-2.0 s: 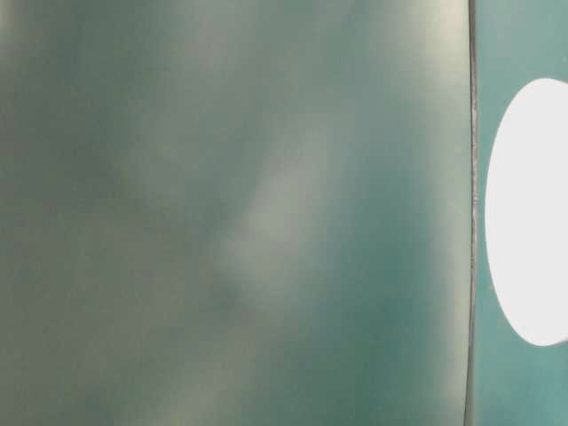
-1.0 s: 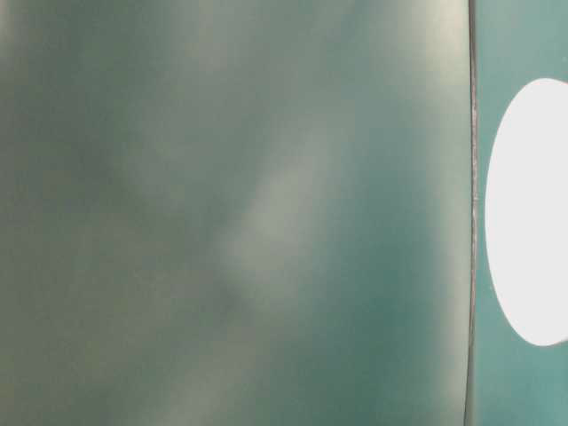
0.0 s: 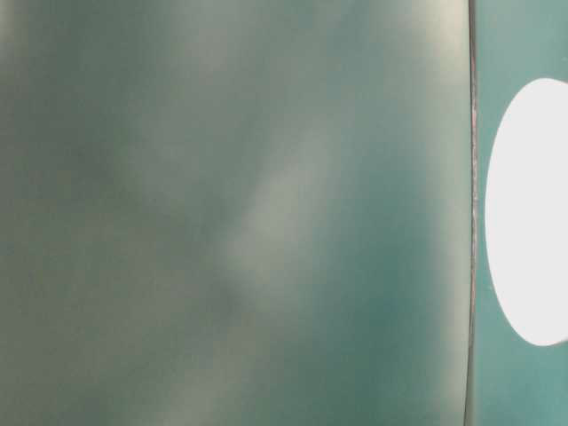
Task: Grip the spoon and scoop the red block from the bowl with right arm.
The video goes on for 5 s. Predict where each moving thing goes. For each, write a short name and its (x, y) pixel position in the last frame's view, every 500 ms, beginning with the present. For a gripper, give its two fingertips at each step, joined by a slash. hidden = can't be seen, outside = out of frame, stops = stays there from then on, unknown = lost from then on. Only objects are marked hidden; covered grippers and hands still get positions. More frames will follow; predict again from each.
red plastic spoon: hidden (504, 71) (390, 119) (370, 140) (388, 149) (428, 137) (472, 127) (500, 127) (503, 127) (502, 159) (499, 193)
black robot gripper: outside outside (363, 75)/(374, 66) (342, 110)/(352, 101) (357, 130)/(366, 121) (395, 126)/(401, 114) (439, 118)/(446, 106) (472, 123)/(478, 111) (494, 131)/(500, 118) (497, 163)/(502, 152) (489, 196)/(495, 184)

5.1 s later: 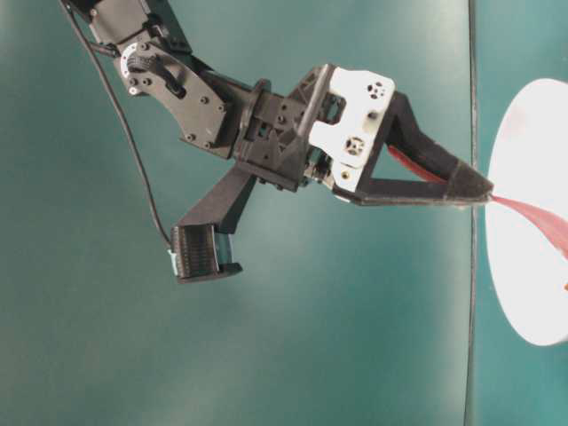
red plastic spoon: (498, 201) (487, 217) (476, 233) (468, 247) (470, 249) (472, 235) (493, 226) (497, 228) (497, 233) (494, 228) (442, 208)
small red-orange block: (566, 288) (555, 298) (542, 309) (532, 317) (529, 316) (529, 313) (551, 308) (546, 304) (540, 306) (533, 307) (467, 285)
black robot gripper: (487, 202)/(493, 191) (469, 215)/(474, 204) (450, 228)/(456, 218) (436, 240)/(443, 230) (438, 240)/(445, 231) (444, 220)/(451, 211) (468, 212)/(476, 203) (472, 214)/(480, 205) (472, 218)/(482, 209) (471, 212)/(480, 203) (419, 185)/(430, 177)

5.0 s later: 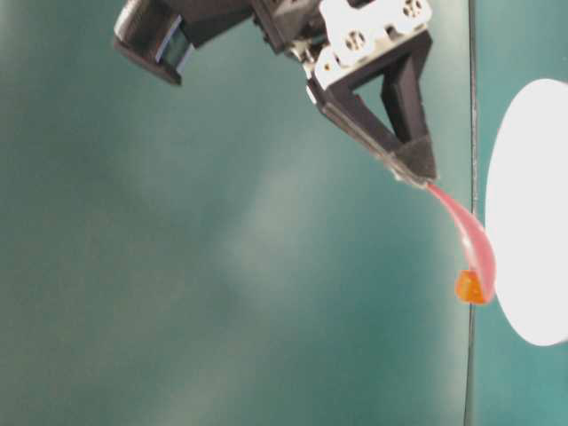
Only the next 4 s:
red plastic spoon: (446, 209) (394, 195) (325, 185) (326, 176) (328, 168) (328, 161) (333, 164) (329, 165) (320, 167)
small red-orange block: (472, 287) (404, 269) (331, 251) (333, 240) (337, 230) (339, 223) (342, 225) (340, 226) (330, 228)
black robot gripper: (423, 187)/(434, 179) (366, 164)/(379, 156) (302, 151)/(315, 146) (301, 143)/(314, 137) (302, 136)/(315, 129) (302, 131)/(315, 123) (305, 135)/(319, 127) (303, 136)/(316, 128) (296, 137)/(308, 131)

